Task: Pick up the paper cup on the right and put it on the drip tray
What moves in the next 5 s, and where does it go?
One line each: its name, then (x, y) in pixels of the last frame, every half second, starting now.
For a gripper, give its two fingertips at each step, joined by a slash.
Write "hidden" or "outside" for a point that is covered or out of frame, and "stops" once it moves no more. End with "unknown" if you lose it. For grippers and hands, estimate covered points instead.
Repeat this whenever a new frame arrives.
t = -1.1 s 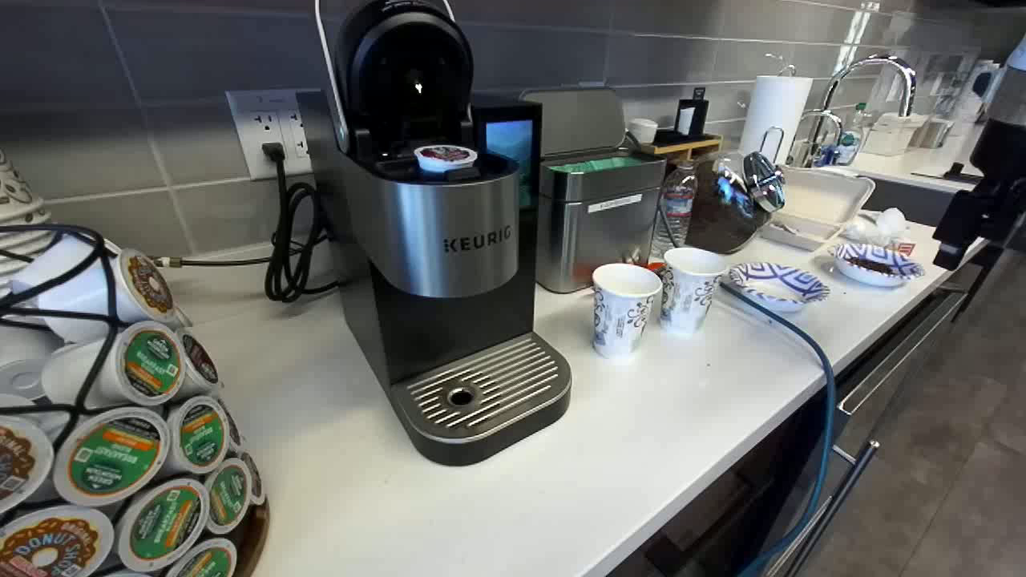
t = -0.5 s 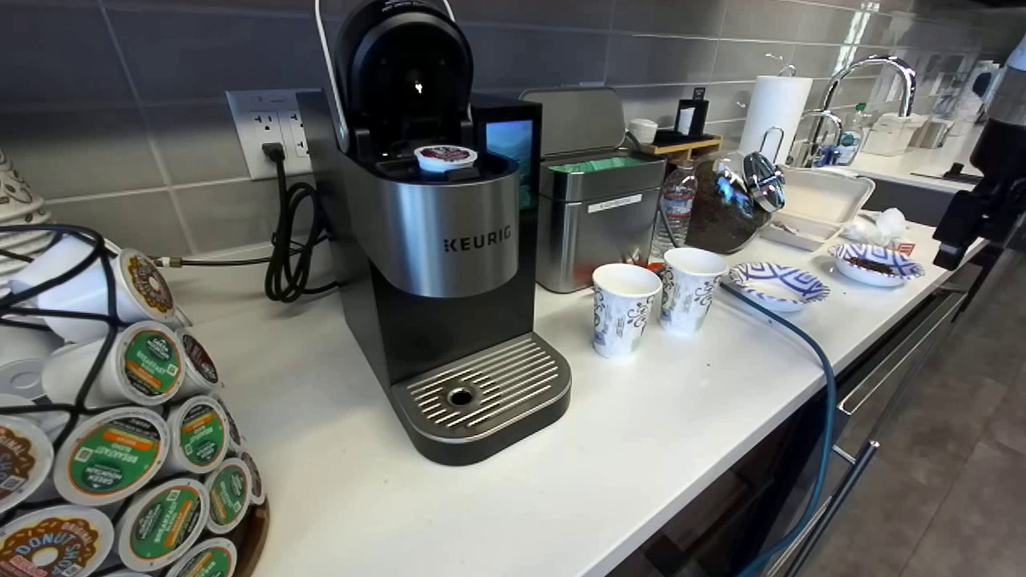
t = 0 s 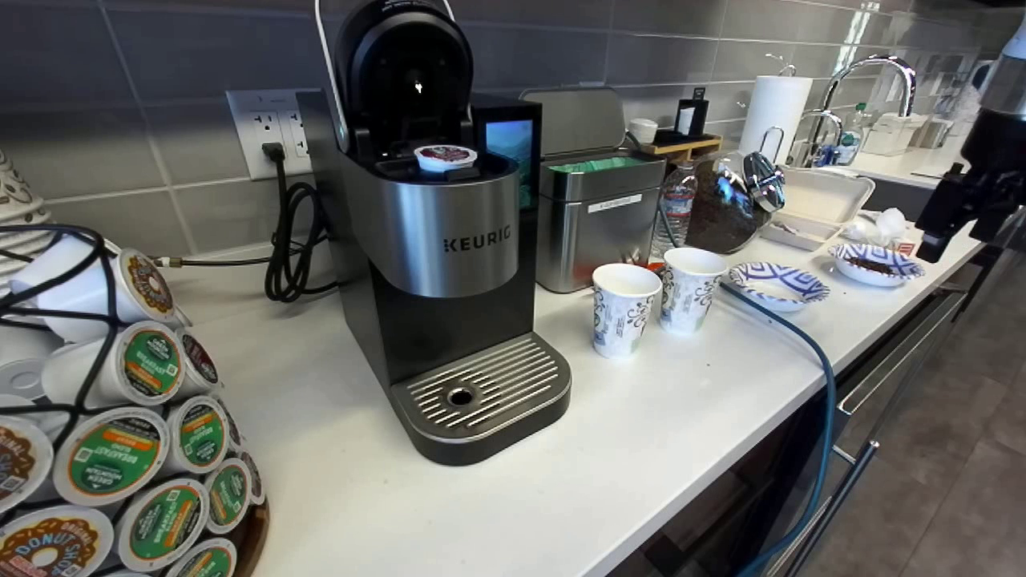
patterned paper cup: (691, 290) (691, 290) (691, 290) (691, 290) (692, 291) (695, 293) (710, 258) (728, 205) (745, 148) (732, 158) (707, 192)
gripper: (977, 238)/(931, 259) (874, 221)/(810, 218) (805, 244)/(738, 234) (775, 267)/(722, 259) (752, 276)/(720, 271) (730, 272)/(727, 272) (735, 247)/(733, 246) (776, 146)/(774, 145) (793, 88)/(791, 87) (795, 92)/(794, 91) (742, 142)/(741, 141)

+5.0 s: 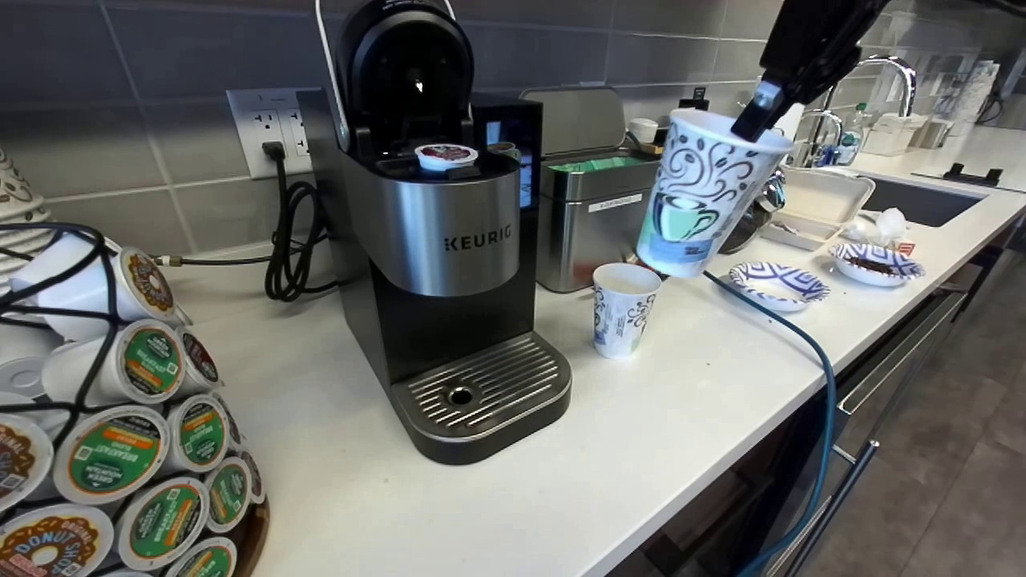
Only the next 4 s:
patterned paper cup: (707, 192) (627, 258) (574, 322) (552, 330) (530, 338) (515, 338) (505, 333) stops
gripper: (742, 142)/(741, 141) (649, 210)/(648, 210) (607, 275)/(605, 275) (581, 283)/(579, 283) (564, 303)/(562, 303) (550, 291)/(547, 291) (540, 290)/(538, 289) (540, 294)/(538, 294) (560, 276)/(527, 269)

